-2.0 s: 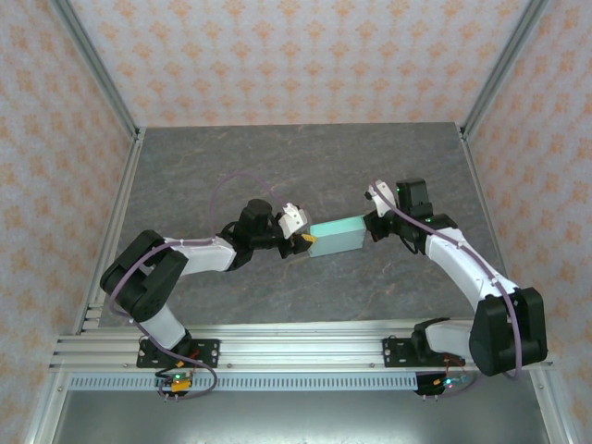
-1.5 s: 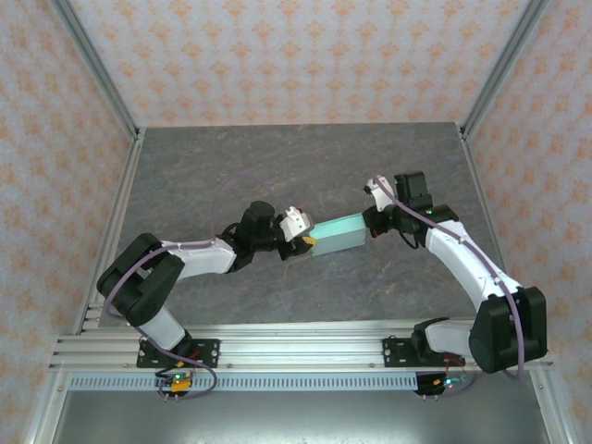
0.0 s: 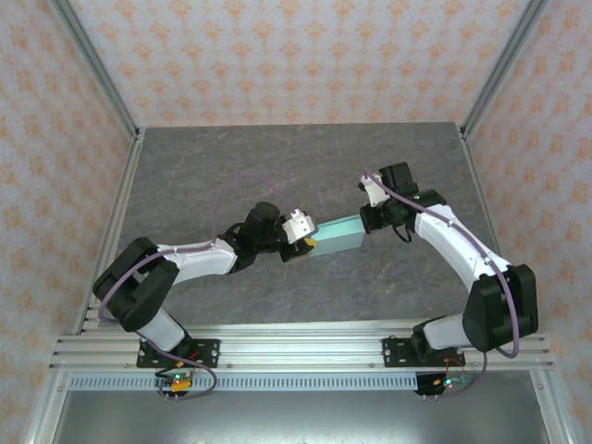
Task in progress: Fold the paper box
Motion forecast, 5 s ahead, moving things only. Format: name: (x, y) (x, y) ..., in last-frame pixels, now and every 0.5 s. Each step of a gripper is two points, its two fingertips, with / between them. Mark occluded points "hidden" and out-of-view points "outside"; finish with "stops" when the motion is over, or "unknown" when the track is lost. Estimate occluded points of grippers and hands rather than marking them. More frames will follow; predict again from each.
robot's right gripper: (364, 217)/(364, 217) (363, 216)/(364, 216) (363, 216)/(364, 216) (364, 217)/(364, 217) (362, 216)/(363, 216) (364, 218)/(364, 218) (365, 219)/(365, 219) (364, 218)/(364, 218) (362, 232)/(369, 231) (361, 217)/(378, 226) (364, 216)/(369, 238)

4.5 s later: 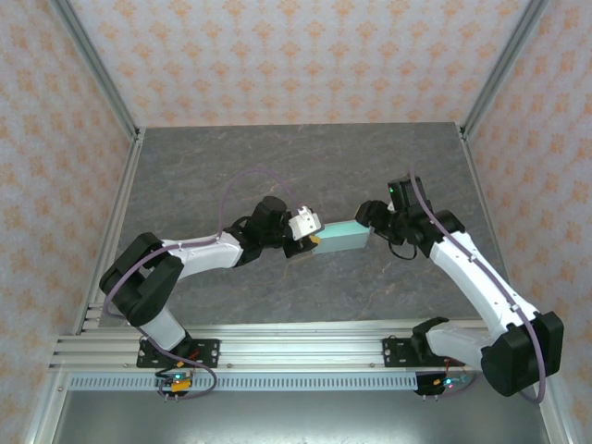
mint green paper box: (340, 236) (341, 236) (339, 232) (337, 227) (337, 225) (338, 224) (339, 222) (338, 221) (336, 220) (333, 224) (330, 230)
robot's left gripper: (315, 229)/(318, 239) (315, 229)/(318, 239) (314, 226)/(318, 237) (307, 224)/(314, 239) (307, 192)/(318, 205) (317, 205)/(329, 217) (316, 202)/(328, 215) (315, 202)/(326, 214) (312, 201)/(324, 213) (309, 211)/(320, 225) (288, 215)/(303, 236)
robot's right gripper: (361, 216)/(378, 226) (364, 216)/(369, 237) (361, 218)/(363, 229) (362, 214)/(363, 225) (361, 212)/(363, 223) (361, 210)/(363, 223) (371, 194)/(376, 210) (363, 212)/(366, 226) (365, 228)/(370, 242) (361, 198)/(368, 223) (384, 186)/(398, 215)

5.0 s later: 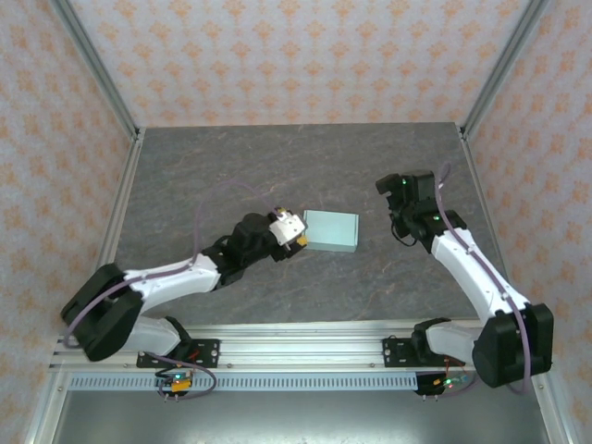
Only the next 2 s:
robot's left gripper: (289, 216)/(303, 236) (185, 193)/(222, 196) (182, 210)/(215, 210) (180, 206)/(213, 205) (181, 206)/(213, 205)
robot's right gripper: (383, 186)/(397, 216) (397, 199)/(431, 206) (401, 204)/(432, 211) stops

